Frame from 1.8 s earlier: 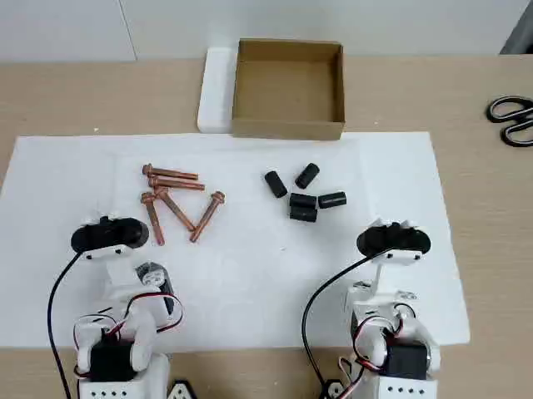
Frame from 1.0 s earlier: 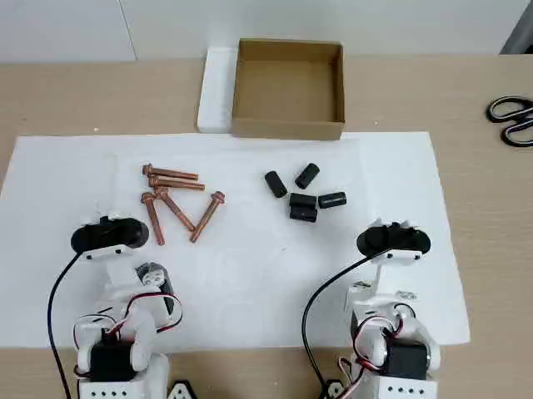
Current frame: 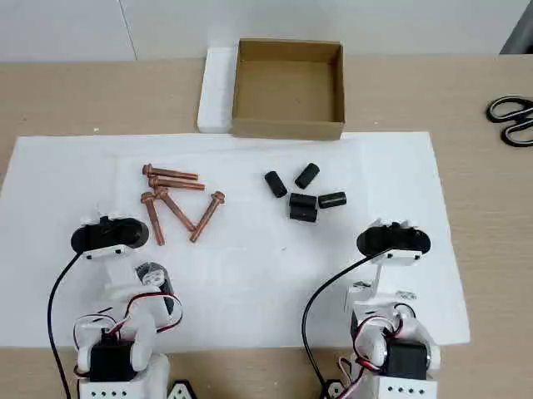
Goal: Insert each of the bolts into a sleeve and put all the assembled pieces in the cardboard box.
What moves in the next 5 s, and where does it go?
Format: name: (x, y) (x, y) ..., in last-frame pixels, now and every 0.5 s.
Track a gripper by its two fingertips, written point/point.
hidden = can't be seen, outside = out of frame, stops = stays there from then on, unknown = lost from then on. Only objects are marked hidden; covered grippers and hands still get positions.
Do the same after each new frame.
left gripper: (130, 266)/(140, 264) (130, 266)/(140, 264) (130, 266)/(140, 264) (125, 231)/(137, 229) (121, 197)/(134, 193) (117, 162)/(131, 158) (149, 167)/(162, 168) (166, 176)/(177, 179) (154, 177)/(165, 179) (134, 176)/(145, 176) (130, 185)/(142, 185)
right gripper: (373, 278)/(383, 278) (373, 278)/(383, 278) (373, 278)/(383, 278) (376, 257)/(386, 259) (378, 237)/(389, 239) (381, 216)/(392, 219) (362, 224)/(373, 222) (353, 228)/(363, 222) (348, 208)/(360, 202) (337, 183)/(354, 181) (314, 170)/(336, 175)

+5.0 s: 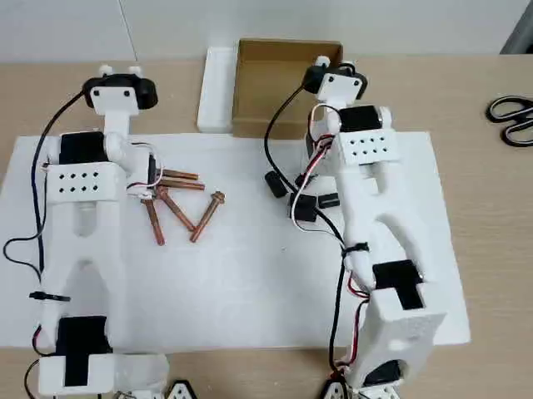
black sleeve: (307, 175) (307, 175) (307, 175) (307, 175) (307, 175) (307, 177) (306, 180) (299, 183) (296, 184) (295, 187) (298, 180)
black sleeve: (276, 184) (276, 184) (276, 184) (276, 184) (276, 184) (276, 184) (276, 184) (275, 185) (272, 186) (269, 186) (265, 187)
black sleeve: (303, 201) (303, 201) (303, 201) (303, 201) (303, 201) (303, 201) (303, 201) (303, 201) (303, 203) (302, 209) (301, 225)
black sleeve: (303, 214) (303, 214) (303, 214) (303, 214) (303, 214) (303, 214) (303, 214) (303, 214) (303, 215) (303, 222) (302, 239)
left gripper: (130, 185)/(142, 185) (130, 187)/(142, 187) (130, 189)/(142, 189) (130, 192)/(143, 192) (131, 193)/(143, 193) (131, 193)/(143, 193) (131, 193)/(143, 193) (131, 193)/(143, 193) (132, 197)/(146, 197) stops
right gripper: (314, 170)/(336, 175) (308, 171)/(330, 178) (302, 172)/(324, 181) (297, 172)/(320, 183) (298, 169)/(321, 182) (298, 170)/(319, 182) (298, 172)/(317, 183) (291, 176)/(309, 186) (288, 179)/(305, 187) (287, 181)/(304, 190) (291, 175)/(307, 185)

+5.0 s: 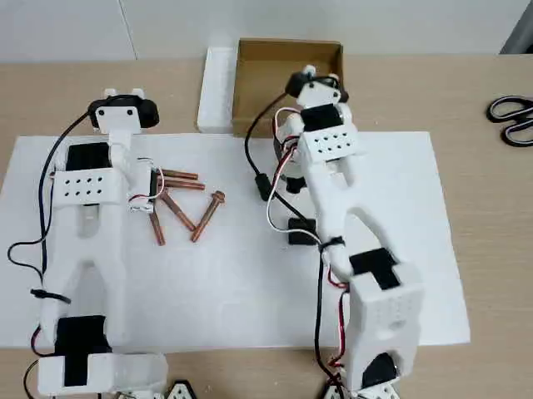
black sleeve: (298, 180) (302, 184) (305, 185) hidden hidden (346, 222) stops
left gripper: (132, 197)/(146, 197) (126, 185)/(139, 184) (116, 172)/(130, 171) (111, 184)/(127, 179) (126, 211)/(146, 205) (136, 211)/(159, 204) (136, 209)/(160, 202) (135, 208)/(158, 201) (138, 207)/(158, 201) (141, 206)/(157, 201) (142, 205)/(156, 201)
right gripper: (291, 175)/(307, 185) (294, 180)/(311, 187) (306, 197)/(324, 202) (329, 219)/(347, 223) (333, 219)/(351, 223) (336, 220)/(354, 224) stops

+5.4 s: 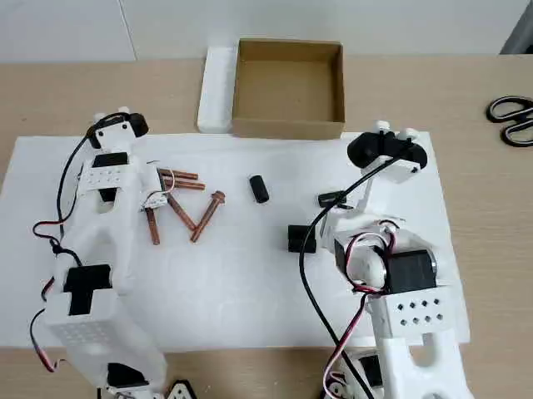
copper bolt: (151, 217) (145, 215) (135, 212) (125, 208) (140, 214) (160, 223) (178, 225) (195, 225) (211, 230) stops
black sleeve: (346, 222) (346, 222) (352, 230) (359, 238) (340, 238) (314, 237) (281, 244) (247, 260) (233, 268) (230, 271) (234, 265)
left gripper: (142, 205)/(155, 202) (136, 202)/(148, 199) (126, 199)/(139, 197) (115, 197)/(129, 195) (129, 203)/(144, 201) (149, 211)/(164, 210) (164, 212)/(181, 210) (179, 207)/(198, 206) (195, 209)/(214, 210) (195, 208)/(215, 209) (193, 212)/(212, 213)
right gripper: (337, 220)/(355, 224) (337, 220)/(355, 224) (343, 229)/(362, 231) (349, 237)/(369, 238) (329, 239)/(350, 238) (304, 240)/(323, 236) (270, 249)/(290, 241) (236, 265)/(255, 254) (222, 273)/(239, 258) (217, 276)/(235, 260) (221, 268)/(237, 254)

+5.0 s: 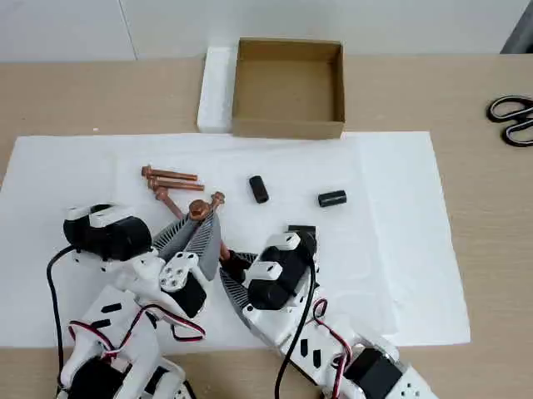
copper bolt: (212, 232) (225, 243) (229, 249) (232, 254) (232, 254) (231, 262) (260, 248) (289, 233) (315, 224) (332, 201) (332, 138)
black sleeve: (234, 265) (236, 262) (235, 261) (235, 261) (234, 260) (232, 263) (261, 249) (289, 234) (315, 224) (332, 201) (332, 138)
left gripper: (193, 212)/(212, 213) (209, 225)/(228, 227) (215, 231)/(235, 234) (219, 234)/(240, 239) (213, 235)/(251, 241) (218, 225)/(245, 234) (195, 181)/(221, 183) (172, 137)/(196, 132) (158, 129)/(179, 118) (159, 135)/(178, 126) (161, 137)/(178, 129)
right gripper: (221, 268)/(237, 254) (224, 268)/(239, 248) (225, 268)/(240, 247) (226, 268)/(242, 246) (226, 268)/(242, 247) (223, 269)/(240, 249) (251, 252)/(269, 238) (278, 234)/(299, 228) (303, 221)/(325, 220) (321, 200)/(341, 199) (322, 138)/(341, 138)

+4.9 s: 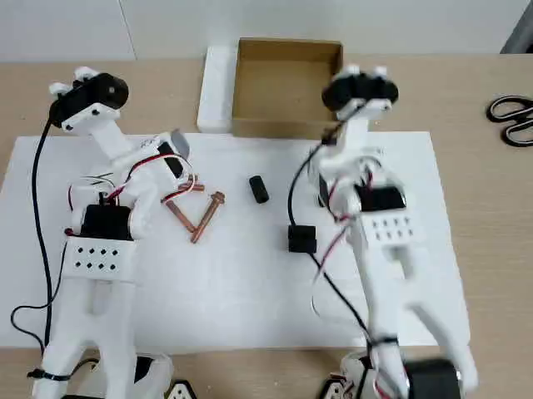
copper bolt: (331, 150) (327, 108) hidden hidden hidden hidden (334, 101) stops
black sleeve: (331, 150) (327, 110) hidden hidden hidden hidden (333, 103) stops
left gripper: (161, 137)/(178, 129) (161, 139)/(178, 130) (162, 140)/(177, 132) (162, 140)/(177, 133) (162, 140)/(178, 133) (162, 140)/(178, 133) (162, 140)/(178, 133) (148, 147)/(166, 138) (130, 155)/(150, 144) (120, 160)/(141, 148) (120, 160)/(141, 148)
right gripper: (321, 150)/(340, 150) (318, 108)/(336, 110) (313, 94)/(331, 97) (312, 90)/(330, 92) (313, 90)/(337, 94) (299, 100)/(325, 104) (268, 121)/(294, 121) (255, 147)/(281, 145) (248, 174)/(274, 170) (244, 196)/(270, 188) (245, 204)/(270, 194)

